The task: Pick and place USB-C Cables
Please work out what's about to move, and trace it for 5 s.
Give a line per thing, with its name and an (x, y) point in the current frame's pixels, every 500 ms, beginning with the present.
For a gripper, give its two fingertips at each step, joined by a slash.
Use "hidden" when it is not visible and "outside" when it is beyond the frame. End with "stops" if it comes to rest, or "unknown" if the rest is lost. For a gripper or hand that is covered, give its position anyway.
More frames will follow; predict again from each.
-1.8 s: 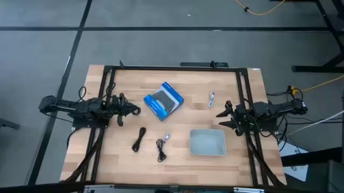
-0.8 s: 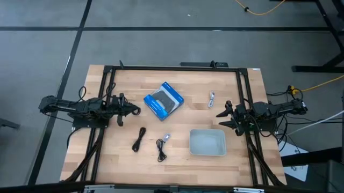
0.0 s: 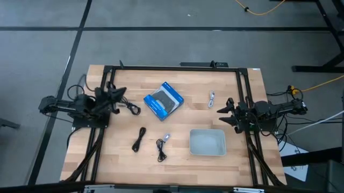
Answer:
robot's left gripper: (126, 88)/(126, 88) (126, 90)/(126, 90) (144, 86)/(144, 86) (162, 84)/(162, 84) stops
robot's right gripper: (219, 118)/(217, 112) (228, 98)/(228, 92) (222, 86)/(226, 80) (214, 93)/(218, 88) (211, 98)/(217, 95) (209, 97)/(214, 95) (209, 97)/(214, 94) (209, 99)/(215, 97) (209, 102)/(214, 100) (210, 102)/(211, 102) (211, 105)/(211, 104)

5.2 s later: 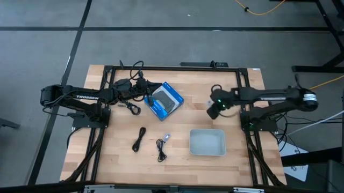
white coiled cable: (211, 105) (209, 133) (208, 138) (205, 140) (205, 140) (202, 142) stops
robot's right gripper: (211, 109)/(211, 108) (210, 136)/(211, 135) (209, 141)/(209, 140) (205, 143)/(205, 141) (205, 143)/(205, 140) (205, 143)/(205, 140) (205, 143)/(205, 140) (204, 132)/(204, 132) (211, 106)/(211, 106) (221, 93)/(221, 93) (213, 84)/(213, 84)

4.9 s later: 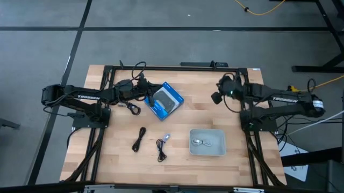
robot's left gripper: (163, 85)/(163, 85) (163, 90)/(163, 90) (161, 101)/(161, 101) (155, 107)/(155, 107) (139, 115)/(139, 115) (134, 114)/(134, 114) (131, 114)/(131, 115) (143, 129)/(145, 132) (139, 134)/(143, 137) (138, 138)/(142, 139) (141, 139)/(142, 140)
robot's right gripper: (216, 85)/(216, 85) (214, 85)/(214, 85) (214, 86)/(214, 86) (214, 86)/(214, 86) (214, 86)/(214, 86) (215, 89)/(215, 89) (213, 89)/(213, 88) stops

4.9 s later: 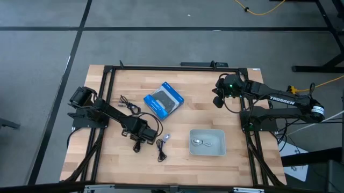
thick black bundled cable: (139, 140) (145, 142) (162, 137) (173, 128) (184, 119) (193, 121) (199, 130) (206, 139) (205, 142) (207, 146) (209, 148)
robot's left gripper: (140, 139)/(142, 140) (146, 141)/(147, 142) (166, 135)/(168, 136) (178, 122)/(179, 123) (190, 117)/(190, 118) (198, 124)/(198, 125) (205, 133)/(205, 134) (211, 142)/(210, 144) (210, 140)/(210, 144) (209, 139)/(209, 144) (200, 129)/(200, 134)
robot's right gripper: (212, 91)/(212, 91) (212, 91)/(212, 91) (213, 91)/(213, 91) (212, 88)/(212, 88) (219, 87)/(219, 87) (220, 90)/(220, 90) (222, 86)/(222, 86) (224, 88)/(224, 88) stops

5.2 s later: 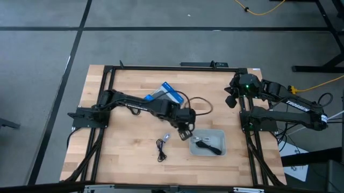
pale lavender coiled cable: (164, 141) (164, 141) hidden hidden hidden hidden (211, 136) (210, 141) (210, 143) stops
robot's left gripper: (184, 125)/(186, 129) (167, 135)/(170, 138) (162, 136)/(166, 140) (164, 136)/(165, 137) (180, 127)/(180, 128) (200, 121)/(201, 123) (213, 135)/(213, 137) (211, 140)/(211, 144) (211, 139)/(211, 143) (204, 136)/(205, 140) (190, 143)/(191, 147)

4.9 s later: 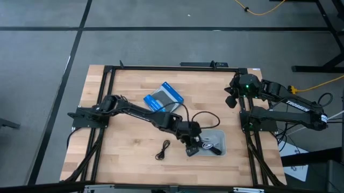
thin black looped cable: (162, 150) (162, 150) (162, 150) (162, 150) (162, 150) (162, 149) hidden hidden (200, 128) (208, 135) (208, 143)
robot's left gripper: (195, 142)/(197, 146) (173, 141)/(175, 145) (170, 141)/(174, 145) (164, 144)/(168, 147) (164, 147)/(167, 150) (162, 147)/(166, 149) (170, 145)/(170, 145) (185, 129)/(185, 130) (201, 127)/(201, 127) (211, 134)/(211, 134) (211, 140)/(211, 142)

